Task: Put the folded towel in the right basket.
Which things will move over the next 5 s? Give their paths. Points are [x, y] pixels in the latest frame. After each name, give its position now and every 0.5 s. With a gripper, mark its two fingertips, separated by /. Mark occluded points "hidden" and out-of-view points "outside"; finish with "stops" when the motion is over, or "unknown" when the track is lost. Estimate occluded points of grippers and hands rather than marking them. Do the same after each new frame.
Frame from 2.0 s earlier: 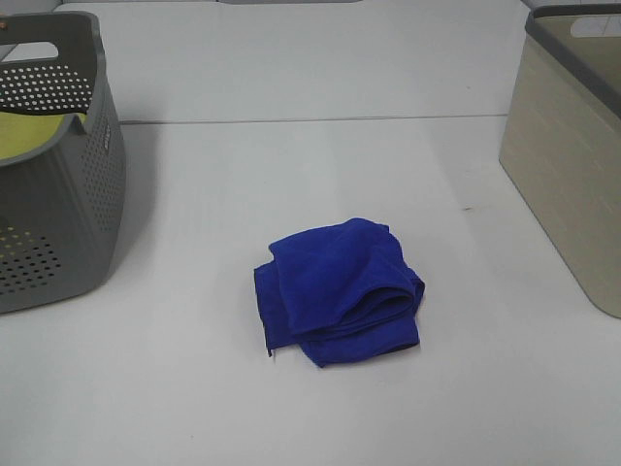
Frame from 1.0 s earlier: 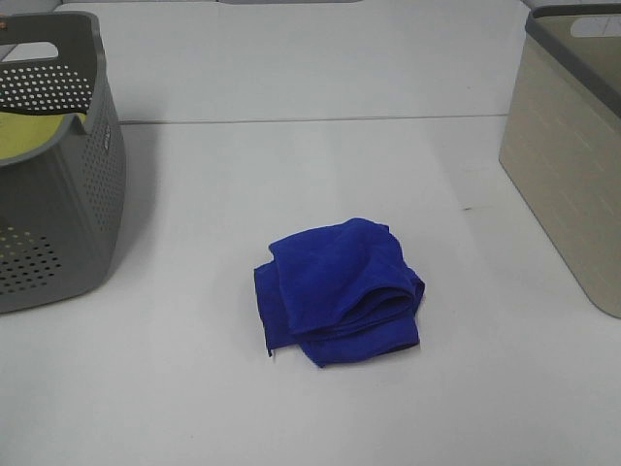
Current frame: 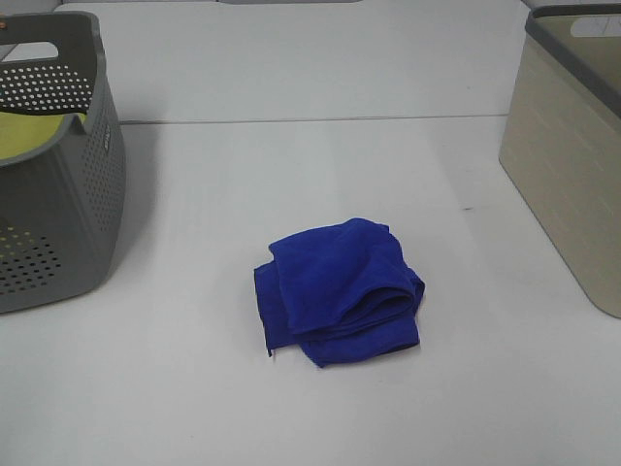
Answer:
folded blue towel: [340, 292] [340, 292] [340, 292] [340, 292] [340, 292] [340, 292] [340, 292] [340, 292] [340, 292] [328, 296] [325, 301]
black gripper: outside outside outside outside outside outside outside [364, 215]/[432, 236] [363, 255]/[430, 276] [329, 284]/[402, 300] [332, 308]/[374, 310]

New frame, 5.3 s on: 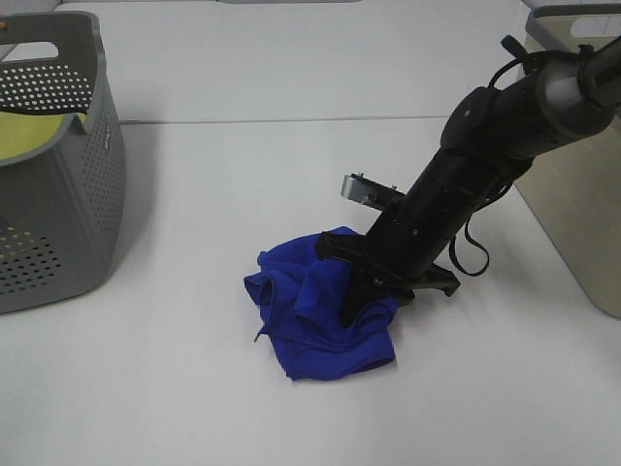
folded blue towel: [326, 305] [353, 237] [388, 150] [417, 78] [446, 6] hidden hidden hidden hidden hidden hidden
black gripper: [346, 321]/[362, 316] [366, 233]/[381, 233] [397, 138]/[412, 144] outside outside outside outside outside outside outside outside

